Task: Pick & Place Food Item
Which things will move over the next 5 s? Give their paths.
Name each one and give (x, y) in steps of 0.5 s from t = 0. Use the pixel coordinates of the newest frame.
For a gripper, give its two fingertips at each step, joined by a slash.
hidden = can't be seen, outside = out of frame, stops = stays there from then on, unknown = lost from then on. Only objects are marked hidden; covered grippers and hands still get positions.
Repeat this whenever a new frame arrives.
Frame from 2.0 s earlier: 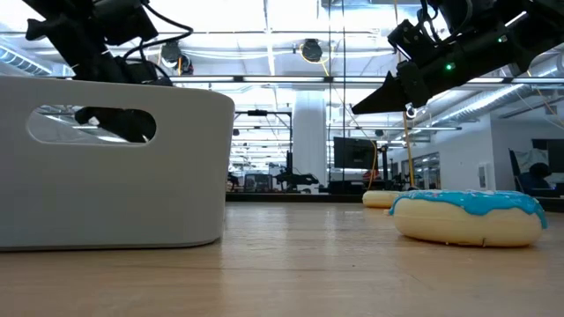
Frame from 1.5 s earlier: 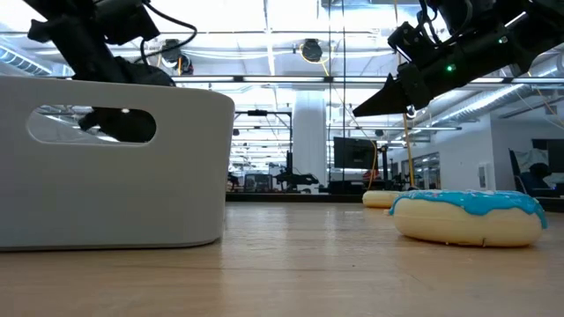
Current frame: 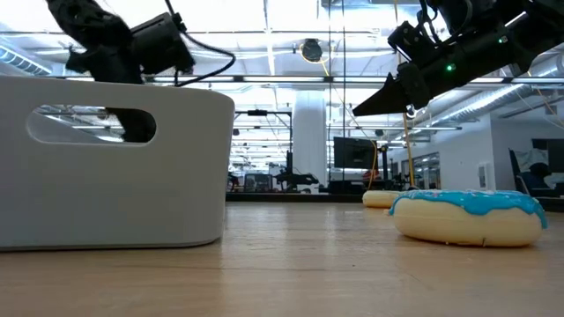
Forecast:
robot's left gripper: (182, 187)/(183, 187) (182, 149)/(183, 149) (169, 179)/(174, 183) (165, 200)/(169, 206) (185, 174)/(186, 174) (203, 109)/(203, 108) (194, 130)/(195, 130) (184, 160)/(185, 159) (183, 160)/(184, 158) (167, 184)/(178, 169) (191, 150)/(195, 137)

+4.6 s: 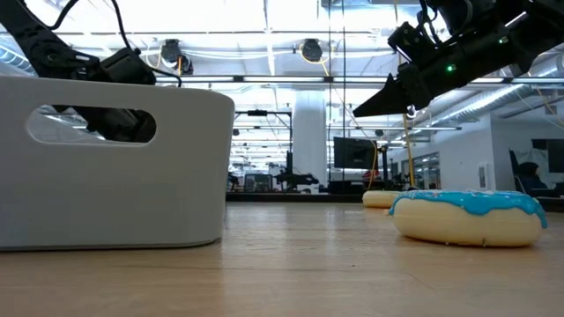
chocolate-frosted toy donut: hidden hidden (206, 70) (210, 56) (216, 33) (223, 10) (225, 42) (226, 88) (231, 113) stops
robot's left gripper: (167, 184)/(178, 169) (195, 140)/(198, 129) (208, 66)/(208, 64) (215, 16)/(214, 14) outside outside outside (245, 47)/(233, 17) (230, 76)/(226, 59) (221, 98)/(220, 86) (223, 108)/(222, 99)
robot's right gripper: (357, 112)/(360, 110) (356, 111)/(359, 109) (316, 68)/(315, 75) (266, 32)/(263, 45) (244, 5)/(235, 22) (246, 8)/(243, 12) (250, 13)/(249, 15) (250, 82)/(250, 84) (254, 117)/(254, 118) stops

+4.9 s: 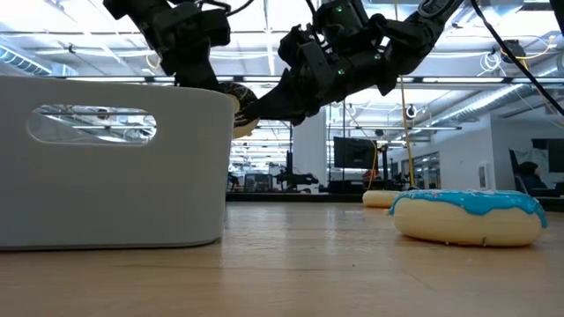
chocolate-frosted toy donut: (229, 110) (230, 107) hidden (171, 139) hidden hidden hidden hidden hidden hidden hidden
robot's left gripper: (222, 112)/(222, 102) (229, 101)/(229, 92) (212, 97)/(213, 95) (166, 130)/(167, 129) (157, 161)/(158, 160) (160, 161)/(161, 160) (157, 173)/(159, 173) (156, 175)/(159, 173) (155, 168)/(165, 163) (181, 138)/(191, 132) (219, 115)/(229, 104)
robot's right gripper: (252, 114)/(252, 114) (253, 114)/(252, 114) (258, 117)/(258, 122) (281, 107)/(279, 116) (282, 106)/(280, 115) (282, 106)/(280, 115) (282, 106)/(280, 115) (282, 106)/(280, 115) (284, 109)/(282, 118) (326, 141)/(325, 144) (386, 188)/(386, 183)

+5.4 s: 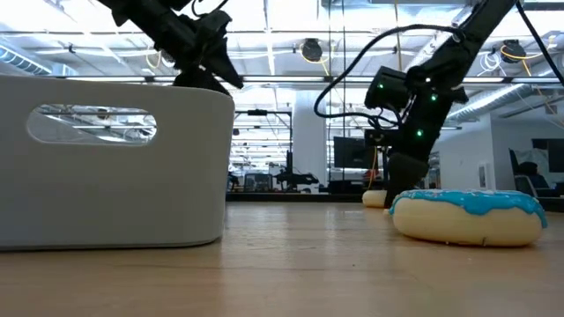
white-frosted toy donut: (385, 199) (383, 198) (353, 160) (339, 127) (327, 99) (326, 99) (326, 99) (318, 104) (282, 99) hidden (159, 146)
robot's left gripper: (232, 101)/(242, 89) (260, 79)/(270, 61) (293, 107)/(305, 89) (298, 108)/(310, 88) (303, 97)/(314, 75) (312, 99)/(323, 77) (315, 95)/(321, 81) (314, 89)/(315, 87) (285, 90)/(286, 89) (221, 73)/(221, 72) (177, 116)/(177, 115)
robot's right gripper: (390, 201)/(391, 197) (386, 202)/(387, 200) (359, 161)/(358, 160) (335, 110)/(335, 108) (332, 105)/(332, 103) (331, 103)/(331, 101) (332, 105)/(332, 103) (333, 106)/(334, 103) (353, 99)/(357, 95) (370, 118)/(373, 113) (365, 112)/(366, 109)

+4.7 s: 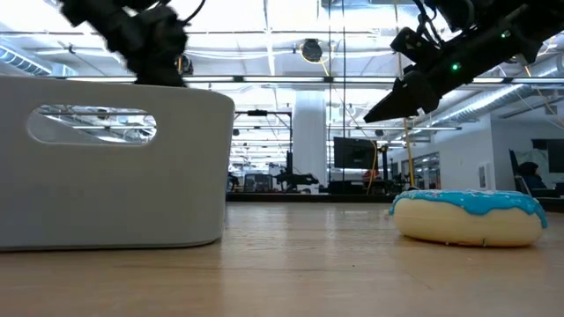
robot's left gripper: (194, 98)/(194, 97) (171, 131)/(172, 130) (169, 143)/(169, 143) (166, 155)/(166, 154) (166, 164)/(167, 161) (165, 165)/(167, 162) (163, 168)/(170, 158) (167, 153)/(174, 146) (161, 158)/(166, 147) (159, 151)/(167, 151) (152, 137)/(162, 139)

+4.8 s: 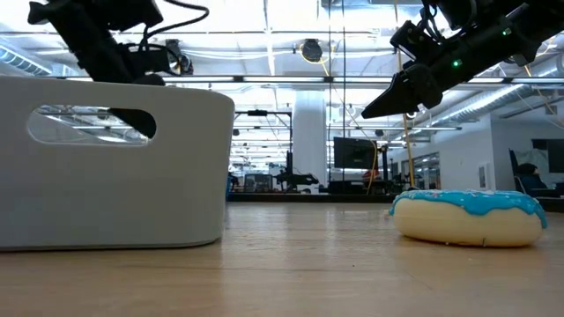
blue-frosted toy donut: (468, 217) (468, 217) (468, 217) (468, 217) (469, 218) (409, 175) (353, 132) (302, 92) (293, 77) (293, 75) (289, 68)
robot's left gripper: (156, 136)/(165, 138) (165, 132)/(175, 131) (179, 123)/(189, 121) (179, 124)/(190, 121) (179, 125)/(190, 121) (196, 114)/(208, 104) (244, 87)/(255, 72) (275, 80)/(282, 66) (275, 75)/(283, 62) (275, 77)/(282, 65) (281, 69)/(285, 53)
robot's right gripper: (365, 113)/(366, 109) (371, 101)/(366, 109) (433, 115)/(404, 130) (449, 200)/(415, 198) (464, 220)/(435, 219) (418, 171)/(415, 171) (331, 95)/(331, 94) (314, 82)/(315, 82) (302, 63)/(303, 63) (304, 61)/(304, 61) (301, 52)/(301, 52)

